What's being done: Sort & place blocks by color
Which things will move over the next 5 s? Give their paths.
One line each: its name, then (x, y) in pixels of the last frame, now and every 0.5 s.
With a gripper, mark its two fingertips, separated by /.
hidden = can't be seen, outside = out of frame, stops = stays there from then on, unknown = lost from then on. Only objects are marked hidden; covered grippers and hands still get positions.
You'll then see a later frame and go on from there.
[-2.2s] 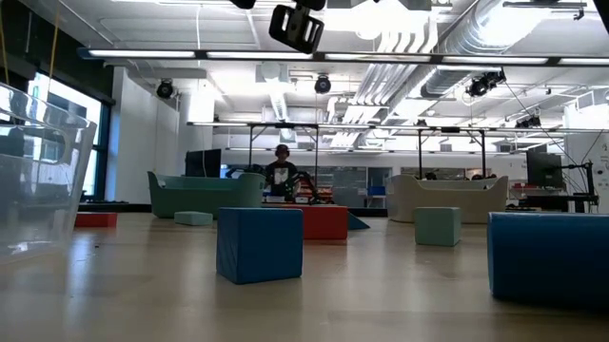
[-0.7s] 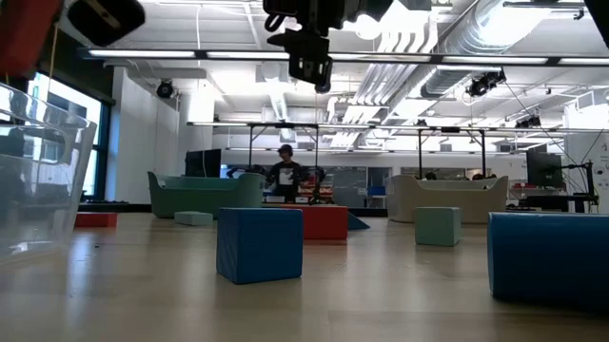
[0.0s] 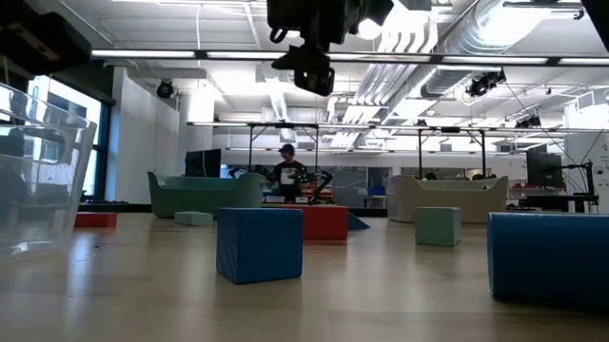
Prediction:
small green block: hidden hidden hidden hidden hidden hidden hidden hidden hidden (314, 164) (322, 137)
robot's left gripper: outside outside outside outside (29, 31)/outside (203, 28)/(199, 19) (224, 44)/(224, 40) (223, 59)/(224, 57) (222, 64)/(222, 63) (216, 70)/(217, 69) (214, 72)/(214, 71)
robot's right gripper: (275, 24)/(277, 66) (278, 43)/(281, 80) (283, 57)/(287, 91) (324, 111)/(325, 131) (330, 133)/(318, 137) (319, 150)/(312, 152) (322, 181)/(314, 182) (328, 214)/(321, 213) (325, 215)/(323, 215) (321, 188)/(321, 189) (316, 132)/(318, 132)

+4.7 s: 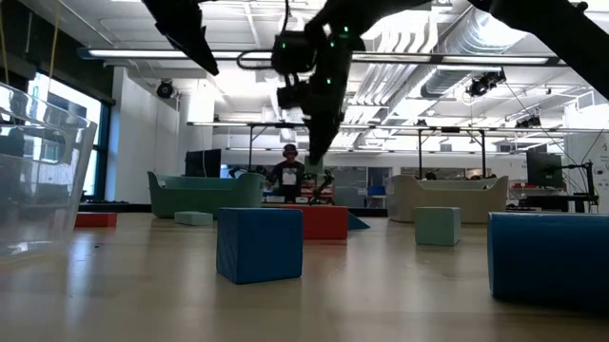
small green block: (314, 164) (327, 119) (344, 109) (361, 100) (366, 94) (382, 99) (428, 117) (443, 151) (451, 173) (455, 183) (457, 191)
robot's left gripper: (216, 71)/(216, 70) (213, 73)/(213, 72) (213, 72)/(213, 71) (214, 72)/(214, 71) (214, 73)/(214, 72) (214, 73)/(214, 72) (214, 73)/(215, 71) (213, 73)/(216, 71) (214, 73)/(218, 69) (223, 67)/(227, 62) (223, 66)/(227, 62)
robot's right gripper: (314, 164)/(315, 164) (329, 120)/(330, 120) (352, 117)/(355, 116) (362, 99)/(366, 99) (364, 96)/(369, 97) (379, 96)/(383, 96) (428, 116)/(432, 115) (443, 156)/(449, 156) (446, 179)/(453, 179) (448, 186)/(457, 186) (449, 195)/(459, 194)

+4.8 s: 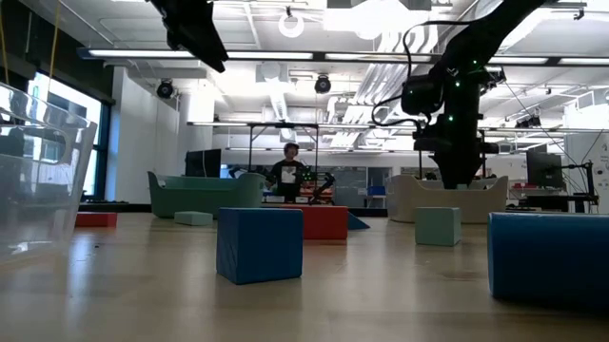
robot's left gripper: (223, 66)/(227, 62) (228, 63)/(232, 58) (262, 37)/(267, 25) (300, 71)/(310, 60) (323, 133)/(338, 123) (339, 156)/(357, 149) (339, 177)/(358, 172) (334, 210)/(354, 209) (329, 222)/(349, 224) (339, 222)/(342, 222) (345, 222)/(346, 222)
robot's right gripper: (450, 195)/(459, 194) (446, 195)/(460, 195) (436, 163)/(452, 166) (436, 125)/(450, 130) (434, 120)/(447, 126) stops

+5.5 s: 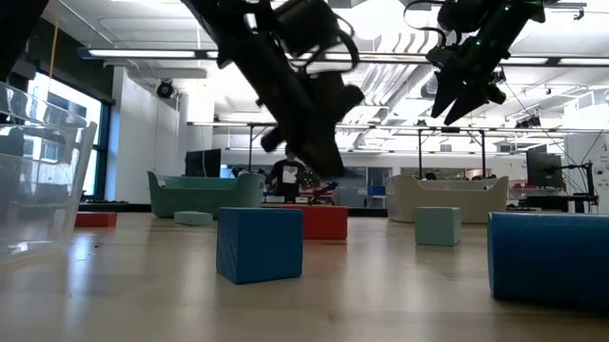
blue triangular block: (343, 173) (283, 148) (232, 135) (218, 162) (208, 176) (204, 184) hidden hidden hidden hidden hidden
robot's left gripper: (338, 171)/(338, 171) (278, 126)/(278, 126) (226, 134)/(226, 134) (214, 157)/(214, 157) (205, 170)/(205, 170) (205, 183)/(206, 183) (203, 183)/(206, 184) (204, 184)/(210, 186) (216, 160)/(221, 160) (230, 108)/(235, 102) (218, 42)/(224, 29)
robot's right gripper: (433, 119)/(444, 125) (432, 119)/(444, 125) (432, 119)/(444, 125) (432, 118)/(444, 125) (431, 118)/(445, 126) (431, 118)/(446, 126) (424, 113)/(438, 122) (403, 93)/(416, 105) (382, 55)/(391, 73) outside/(368, 28) outside/(336, 9)

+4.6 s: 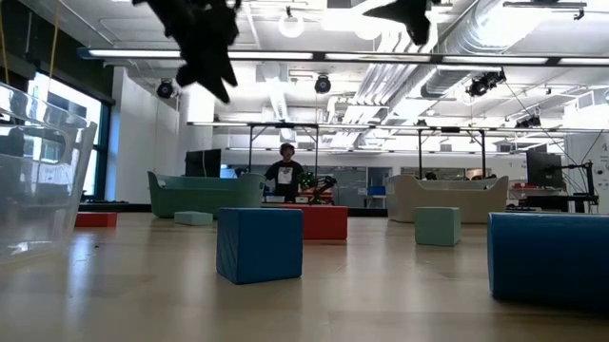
red rectangular block: (315, 222) (315, 222) (315, 222) (315, 222) (315, 222) (314, 222) (313, 222) (292, 193) (247, 105) (216, 28) (217, 3)
robot's left gripper: (229, 94)/(235, 87) (216, 34)/(221, 20) (197, 38)/(204, 24) (195, 33)/(202, 18) (195, 32)/(201, 17) (194, 34)/(201, 19) (194, 34)/(201, 19) (192, 34)/(202, 18) (189, 27)/(200, 10) (194, 15)/outside outside
robot's right gripper: outside/(360, 15) outside/(331, 22) (324, 79)/(324, 103) (335, 158)/(330, 174) (338, 195)/(329, 199) (333, 223)/(324, 223) (328, 223)/(325, 224) (312, 202)/(310, 203) (258, 108)/(258, 110) (230, 23)/(231, 28) outside

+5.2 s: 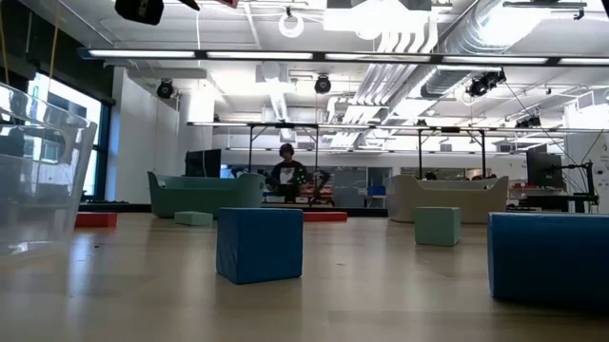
robot's right gripper: outside outside outside outside outside outside outside outside outside outside outside/(311, 8)

